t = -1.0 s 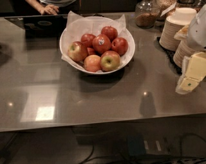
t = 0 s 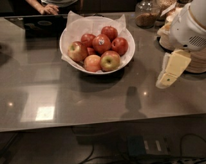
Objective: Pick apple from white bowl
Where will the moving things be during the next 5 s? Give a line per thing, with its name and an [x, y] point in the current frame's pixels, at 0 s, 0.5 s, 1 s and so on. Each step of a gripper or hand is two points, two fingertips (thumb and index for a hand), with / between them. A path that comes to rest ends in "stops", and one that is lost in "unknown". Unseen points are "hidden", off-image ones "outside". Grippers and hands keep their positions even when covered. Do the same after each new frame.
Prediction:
robot gripper: [158, 33]/[158, 86] [142, 27]/[142, 80] [135, 26]/[136, 79] [126, 34]/[124, 77] [118, 44]/[116, 73] [114, 44]/[112, 74] [112, 43]/[110, 73] [110, 43]/[108, 72] [107, 44]/[105, 71] [106, 47]/[105, 71] [103, 52]/[103, 70]
hand on the left: [58, 8]/[59, 12] [58, 8]/[58, 13] [57, 7]/[57, 14] [53, 13]/[50, 15] [54, 13]/[49, 15] [50, 13]/[43, 15] [51, 13]/[46, 15] [54, 12]/[48, 15] [53, 12]/[48, 15] [52, 12]/[46, 15] [45, 13]/[38, 15]
hand on the right: outside outside [66, 5]/[68, 8] [62, 12]/[67, 13] [59, 14]/[65, 15] [58, 14]/[64, 15] [58, 15]/[63, 15] [57, 15]/[63, 15] [57, 14]/[63, 15] [57, 12]/[61, 14] [61, 8]/[62, 12]

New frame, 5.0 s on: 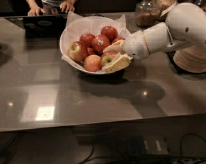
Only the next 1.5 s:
red-green apple: [110, 61] [110, 61] [110, 61] [105, 53]
robot gripper: [103, 52]/[103, 70] [103, 52]/[102, 69] [103, 52]/[102, 69] [98, 45]/[98, 62]
hand on the left: [45, 13]/[38, 15] [49, 9]/[44, 14] [58, 9]/[58, 13] [56, 8]/[57, 13]
hand on the right: [61, 8]/[62, 12] [73, 11]/[77, 14] [78, 13]/[81, 15] outside

